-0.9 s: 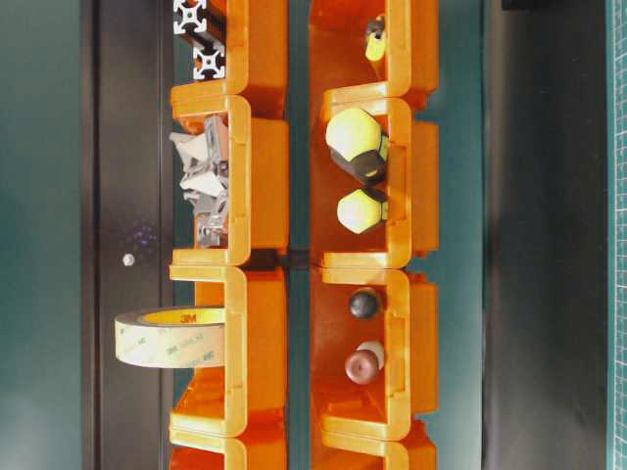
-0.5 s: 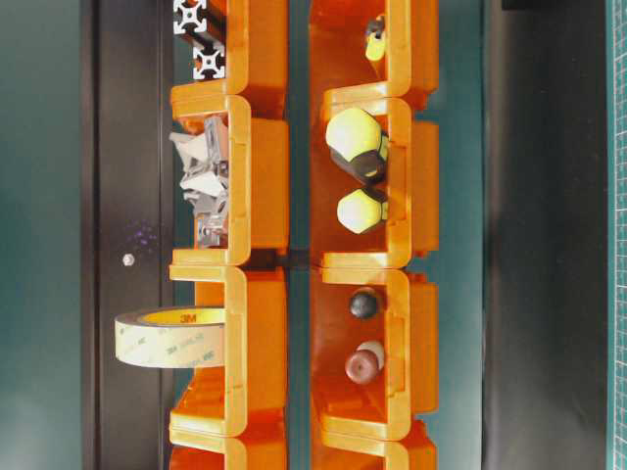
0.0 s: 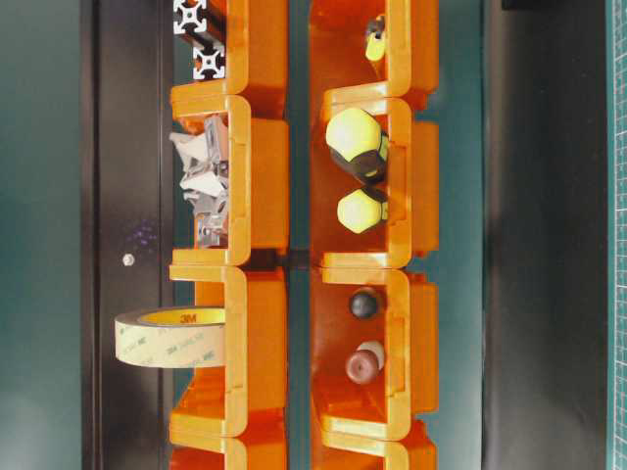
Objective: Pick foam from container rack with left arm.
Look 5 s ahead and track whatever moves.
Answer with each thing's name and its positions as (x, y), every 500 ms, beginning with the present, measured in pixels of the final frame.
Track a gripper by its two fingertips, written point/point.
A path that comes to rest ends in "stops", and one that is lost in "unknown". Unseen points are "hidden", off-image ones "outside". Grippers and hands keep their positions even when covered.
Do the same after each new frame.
3M foam tape roll: (186, 338) (186, 338) (186, 338) (186, 338) (186, 338) (177, 328) (216, 351) (255, 375) (356, 390) (472, 397) hidden
left gripper: outside (86, 413)/(162, 468) (93, 354)/(169, 410) (101, 293)/(176, 349) (108, 280)/(164, 338) (125, 284)/(149, 320) (186, 325)/(209, 352) (247, 367)/(269, 384) (332, 392)/(352, 408) (413, 403)/(431, 423) outside

